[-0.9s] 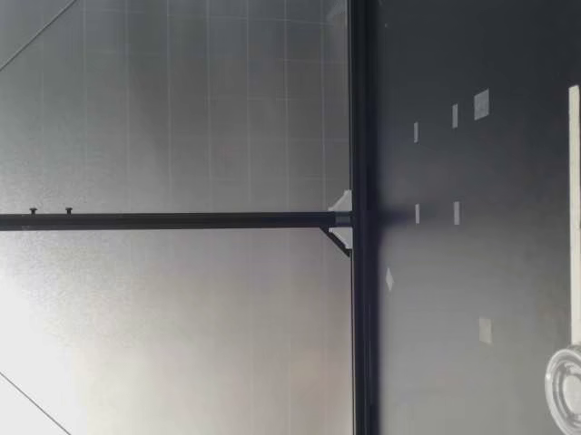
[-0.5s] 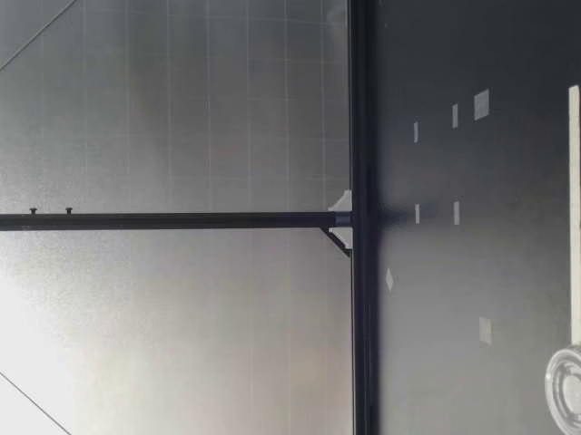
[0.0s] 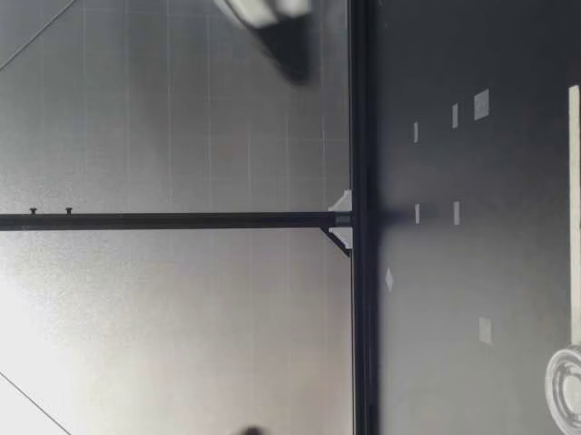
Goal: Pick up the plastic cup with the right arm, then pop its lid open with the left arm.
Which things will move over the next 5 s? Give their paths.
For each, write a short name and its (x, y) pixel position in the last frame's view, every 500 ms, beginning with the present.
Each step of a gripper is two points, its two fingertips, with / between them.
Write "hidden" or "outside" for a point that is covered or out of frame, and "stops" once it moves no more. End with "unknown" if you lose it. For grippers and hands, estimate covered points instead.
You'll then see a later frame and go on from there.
translucent plastic cup: (574, 391) (574, 391) (574, 391) (574, 391) (574, 391) (573, 390) (574, 386) (572, 388) (449, 349) (297, 289) (277, 289)
clear plastic lid: (570, 392) (570, 392) (570, 392) (570, 392) (570, 392) (569, 391) (572, 410) (570, 407) (439, 367) (275, 305) (257, 301)
right gripper: (301, 82)/(292, 78) (543, 234)/(510, 237) (559, 273)/(534, 273) (575, 312)/(558, 310) (579, 340)/(575, 334) (579, 359)/(579, 348) (579, 372)/(571, 353) (579, 382)/(570, 361) (482, 344)/(467, 324) (338, 294)/(326, 285) (323, 293)/(310, 287)
left gripper: (249, 430)/(257, 430) outside outside (542, 428)/(548, 428) (549, 429)/(555, 429) (557, 430)/(564, 431) (572, 425)/(578, 425) (576, 428)/(579, 428) (448, 421)/(456, 421) (303, 381)/(316, 382) (253, 362)/(284, 358)

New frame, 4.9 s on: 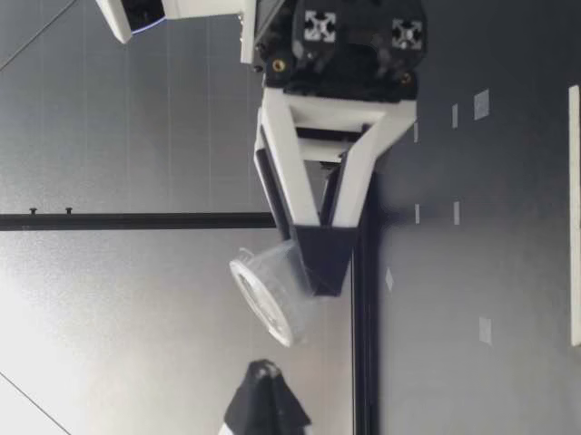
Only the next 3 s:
translucent plastic cup: (281, 289) (260, 286) (335, 278) (399, 271) (228, 235) (171, 222) (184, 231)
clear plastic lid: (261, 302) (241, 297) hidden hidden hidden hidden hidden
right gripper: (327, 294)/(313, 288) (307, 292)/(295, 284) (386, 287)/(366, 277) (453, 281)/(427, 270) (261, 252)/(268, 258) (196, 242)/(215, 254) (210, 250)/(229, 262)
left gripper: (257, 363)/(271, 363) (240, 354)/(340, 338) (198, 355)/(302, 333) (164, 356)/(271, 329) (225, 346)/(258, 339) (252, 362)/(253, 346) (267, 376)/(263, 349)

